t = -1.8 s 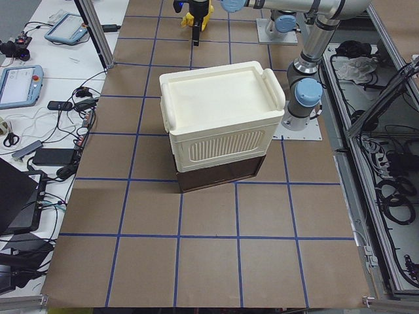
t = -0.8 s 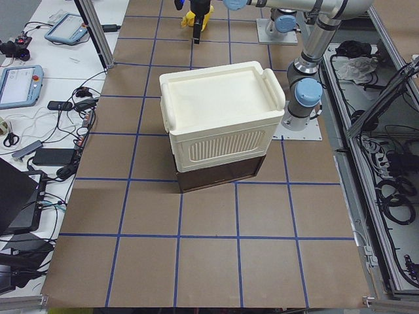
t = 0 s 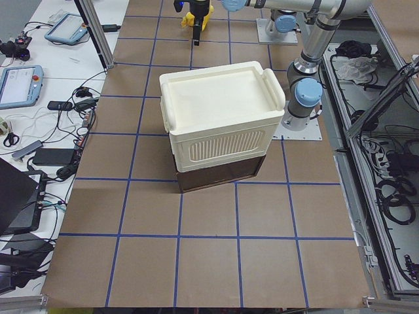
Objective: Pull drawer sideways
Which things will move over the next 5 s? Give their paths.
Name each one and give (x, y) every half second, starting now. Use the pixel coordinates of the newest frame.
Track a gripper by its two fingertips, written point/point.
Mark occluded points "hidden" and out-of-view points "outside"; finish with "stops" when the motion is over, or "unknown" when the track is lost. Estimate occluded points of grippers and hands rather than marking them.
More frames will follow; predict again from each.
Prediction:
robot's left gripper: (197, 46)/(199, 33) (198, 51)/(198, 39) (200, 61)/(199, 53) (204, 77)/(204, 72) (206, 87)/(206, 87) (203, 93)/(205, 97) (199, 96)/(202, 103) (199, 103)/(203, 110) (200, 108)/(203, 114) (201, 112)/(203, 117) (203, 115)/(203, 117)

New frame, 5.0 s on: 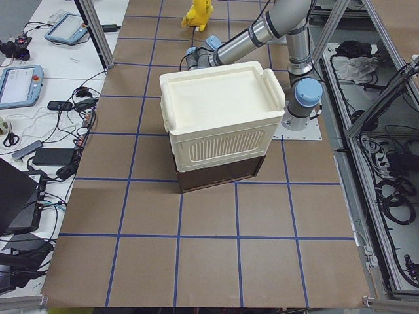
robot's left gripper: (203, 115)/(203, 117) (203, 115)/(203, 116) (203, 113)/(203, 115) (203, 112)/(203, 114) (202, 110)/(203, 112) (202, 109)/(202, 111) (201, 107)/(202, 109) (200, 104)/(201, 105) (200, 102)/(201, 104) (200, 101)/(201, 103) (199, 99)/(200, 101)

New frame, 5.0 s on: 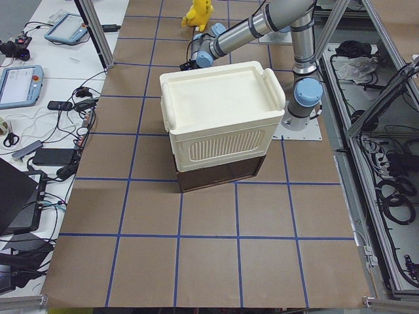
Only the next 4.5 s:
robot's left gripper: (199, 99)/(200, 101) (198, 97)/(199, 99) (198, 96)/(199, 98) (198, 95)/(199, 97) (199, 95)/(199, 97) (198, 89)/(201, 96) (198, 72)/(201, 75) (204, 58)/(203, 52) (207, 48)/(204, 37) (204, 46)/(203, 33)

